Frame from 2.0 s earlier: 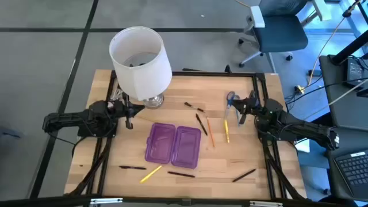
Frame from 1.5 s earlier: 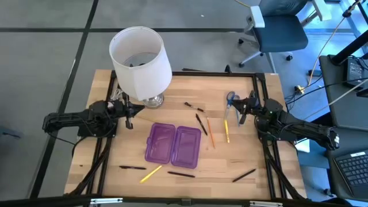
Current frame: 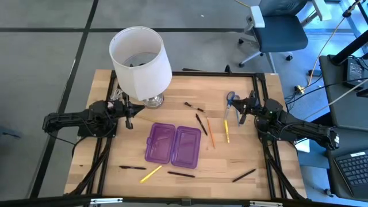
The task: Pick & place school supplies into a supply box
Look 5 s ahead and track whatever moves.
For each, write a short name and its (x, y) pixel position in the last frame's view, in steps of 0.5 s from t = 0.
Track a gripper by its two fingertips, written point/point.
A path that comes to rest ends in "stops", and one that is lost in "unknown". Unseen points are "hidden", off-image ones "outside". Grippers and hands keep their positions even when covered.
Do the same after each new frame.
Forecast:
robot's left gripper: (145, 107)/(145, 107) (145, 106)/(145, 107) (145, 107)/(145, 107) (145, 106)/(145, 106) (145, 106)/(145, 106) (143, 99)/(144, 103) (145, 104)/(145, 110) (146, 111)/(147, 116) (145, 111)/(147, 116) (142, 111)/(144, 115) (140, 113)/(142, 117)

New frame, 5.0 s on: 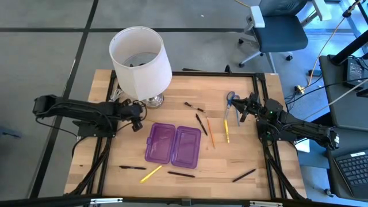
yellow pencil: (145, 119) (145, 119) (145, 119) (145, 119) (141, 118) (137, 119) hidden hidden hidden hidden hidden
robot's left gripper: (140, 113)/(142, 117) (140, 115)/(142, 119) (140, 115)/(142, 119) (141, 114)/(143, 119) (141, 120)/(143, 122) (140, 129)/(140, 130) (138, 136)/(139, 136) (139, 135)/(139, 136) (141, 135)/(141, 135) (136, 133)/(136, 133) (133, 134)/(133, 135)

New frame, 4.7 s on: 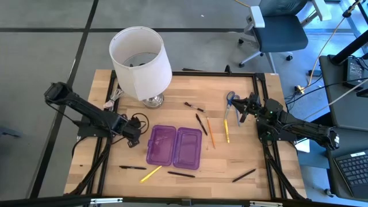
yellow pencil: hidden hidden hidden (136, 129) (133, 120) hidden hidden hidden hidden hidden (136, 133)
robot's left gripper: (134, 133)/(134, 133) (133, 135)/(133, 135) (134, 133)/(136, 135) (131, 128)/(134, 131) (128, 118)/(132, 120) (127, 113)/(130, 115) (129, 112)/(132, 114) (130, 115)/(133, 117) (131, 118)/(133, 120) (133, 128)/(134, 129) (137, 140)/(137, 141)

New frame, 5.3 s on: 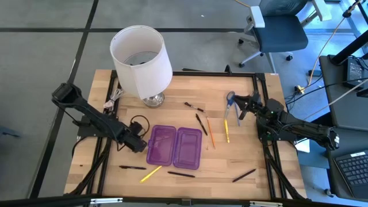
yellow pencil: (138, 138) (139, 140) (138, 141) (145, 141) (175, 143) (184, 143) (187, 143) (187, 143) (189, 146) (189, 151) (188, 150)
robot's left gripper: (136, 140)/(137, 140) (139, 143)/(139, 143) (133, 140)/(133, 140) (144, 141)/(144, 141) (175, 147)/(175, 147) (186, 146)/(186, 146) (186, 146)/(186, 146) (185, 146)/(186, 147) (185, 146)/(186, 147) (178, 153)/(178, 156) (144, 160)/(144, 163)

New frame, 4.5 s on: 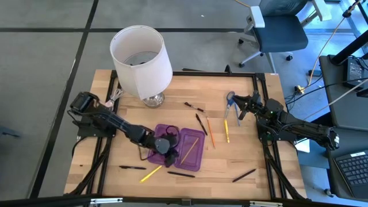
black pen: (133, 167) (133, 167) (133, 167) (133, 167) (133, 167) (133, 167) (133, 167) (135, 166) (148, 162) (166, 157) (185, 143)
robot's left gripper: (178, 153)/(178, 156) (144, 160)/(144, 163) (130, 168)/(130, 171) (128, 165)/(128, 169) (129, 166)/(129, 168) (129, 166)/(130, 169) (130, 166)/(131, 168) (131, 167)/(132, 168) (131, 172)/(131, 173) (162, 161)/(163, 162) (183, 144)/(184, 145)

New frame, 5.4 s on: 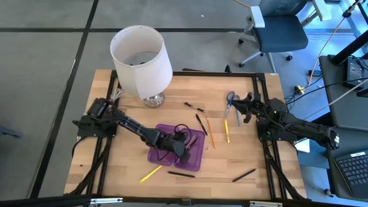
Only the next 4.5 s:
black pen: (188, 145) (192, 145) (193, 147) stops
light blue pen: (237, 116) (237, 116) (237, 116) (237, 116) (237, 116) (237, 116) (237, 116) (240, 117) (239, 119) (210, 133)
robot's left gripper: (187, 150)/(188, 151) (190, 147)/(191, 148) (192, 149)/(193, 149) (191, 150)/(193, 151) (194, 146)/(196, 149) (187, 142)/(188, 146) (184, 142)/(185, 146) (172, 130)/(174, 135) (154, 132)/(157, 135) (148, 135)/(151, 137)
robot's right gripper: (231, 102)/(231, 101) (235, 107)/(236, 107) (234, 110)/(235, 109) (236, 113)/(238, 112) (235, 109)/(240, 106) (234, 109)/(238, 107) (234, 108)/(238, 106) (235, 108)/(236, 108) (236, 112)/(236, 112) (200, 125)/(201, 125)

